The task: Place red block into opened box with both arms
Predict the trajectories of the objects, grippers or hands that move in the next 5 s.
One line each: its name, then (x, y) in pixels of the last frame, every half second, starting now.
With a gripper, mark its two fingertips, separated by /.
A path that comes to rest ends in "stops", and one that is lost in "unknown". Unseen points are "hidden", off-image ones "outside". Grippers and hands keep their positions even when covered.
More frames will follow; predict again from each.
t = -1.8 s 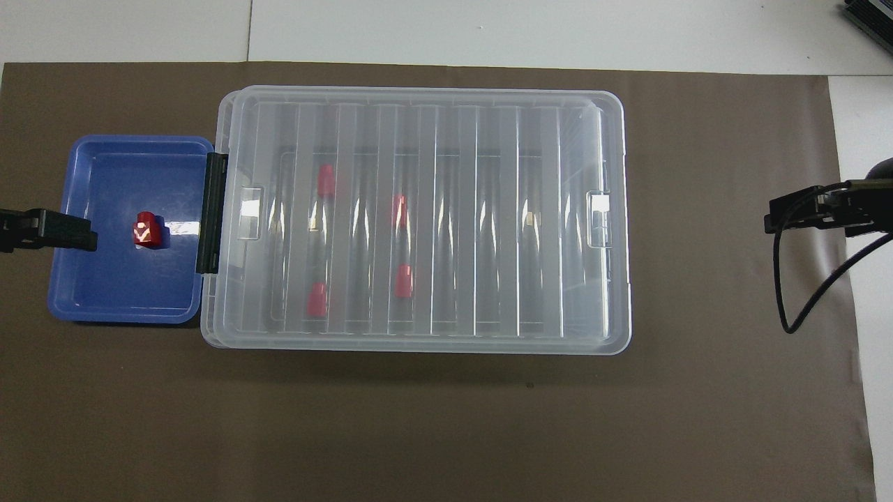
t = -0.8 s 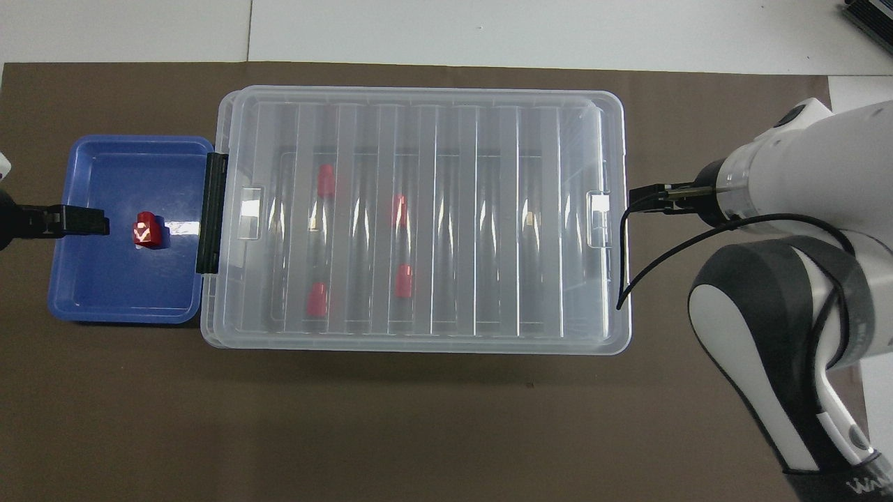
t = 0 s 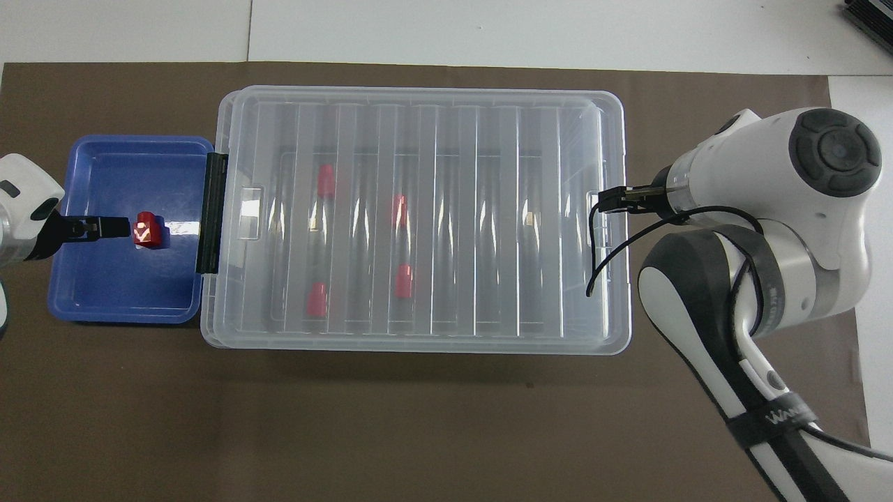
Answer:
clear plastic lid: (423, 220) (423, 220) (447, 219) (474, 219) (494, 219) (516, 219) (531, 219) (547, 220) (557, 220) stops
red block: (147, 230) (147, 230) (147, 230) (143, 229) (139, 224) (115, 195) (159, 184) (238, 184) (286, 188) (297, 203) (312, 221)
robot's left gripper: (123, 227)/(63, 232) (142, 235)/(89, 244) (158, 234)/(109, 246) (153, 233)/(127, 240) (149, 231)/(131, 236) (126, 196)/(105, 201) (180, 182)/(158, 193) (267, 172)/(247, 184) (293, 189)/(273, 197) (309, 206)/(291, 212) (316, 220)/(299, 225)
robot's right gripper: (668, 204)/(610, 205) (666, 207)/(609, 208) (692, 201)/(633, 204) (716, 198)/(655, 203) (738, 199)/(675, 203) (761, 199)/(698, 203) (781, 199)/(716, 203) (799, 199)/(733, 205) (808, 200)/(742, 206) (815, 202)/(747, 202) (854, 256)/(778, 248)

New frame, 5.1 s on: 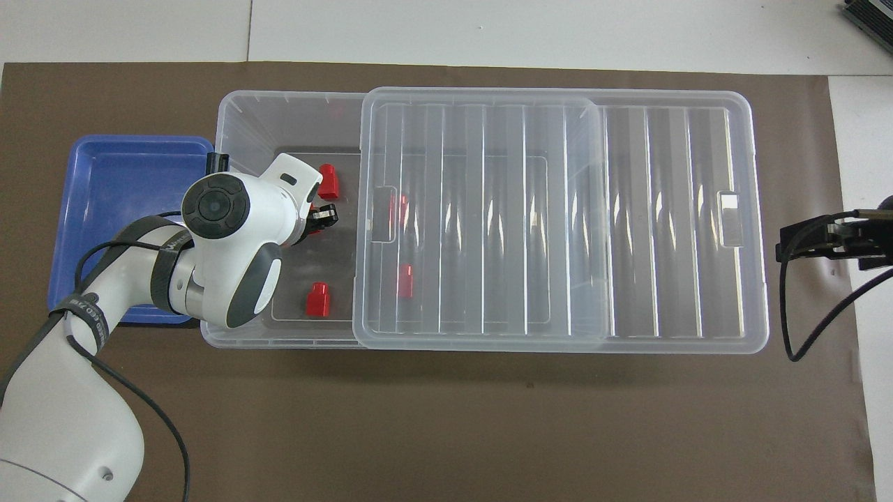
robot's left gripper: (317, 220)/(299, 225) (325, 217)/(288, 227) (313, 202)/(260, 219) (283, 196)/(220, 218) (151, 196)/(74, 213) (58, 214)/outside (51, 221)/outside (53, 222)/outside (53, 222)/outside (55, 220)/outside (62, 220)/outside
robot's right gripper: (859, 260)/(782, 253) (858, 260)/(781, 253) (857, 260)/(780, 252) (857, 260)/(780, 252) (857, 260)/(780, 252) (857, 260)/(780, 252) (858, 260)/(781, 252) (859, 258)/(782, 251) (840, 235)/(814, 236) (800, 212)/(799, 212) (766, 204)/(766, 204)

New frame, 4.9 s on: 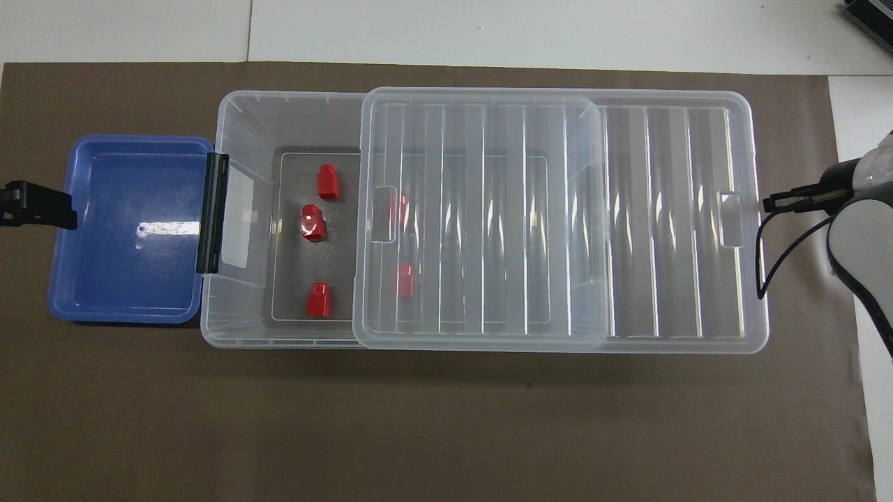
clear plastic lid: (557, 220) (537, 220) (500, 220) (462, 220) (443, 220) (433, 220) (426, 220) stops
robot's right gripper: (773, 205)/(772, 205) (748, 201)/(748, 201) (704, 199)/(704, 199) (665, 200)/(665, 201) (647, 203)/(646, 203) (637, 204)/(637, 204) (627, 207)/(627, 207) (624, 208)/(624, 208) (638, 205)/(628, 206) (739, 209)/(678, 211) (824, 251)/(754, 244)

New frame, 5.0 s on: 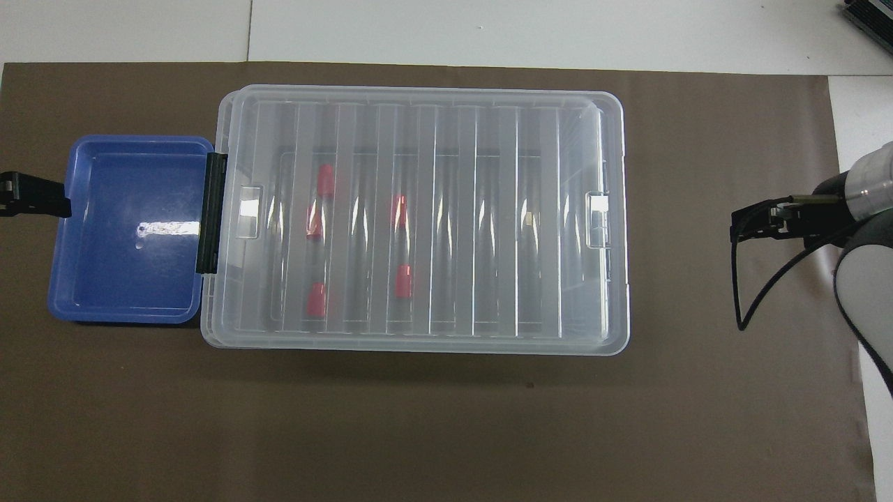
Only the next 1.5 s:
robot's right gripper: (823, 251)/(754, 244) (869, 255)/(793, 249) stops

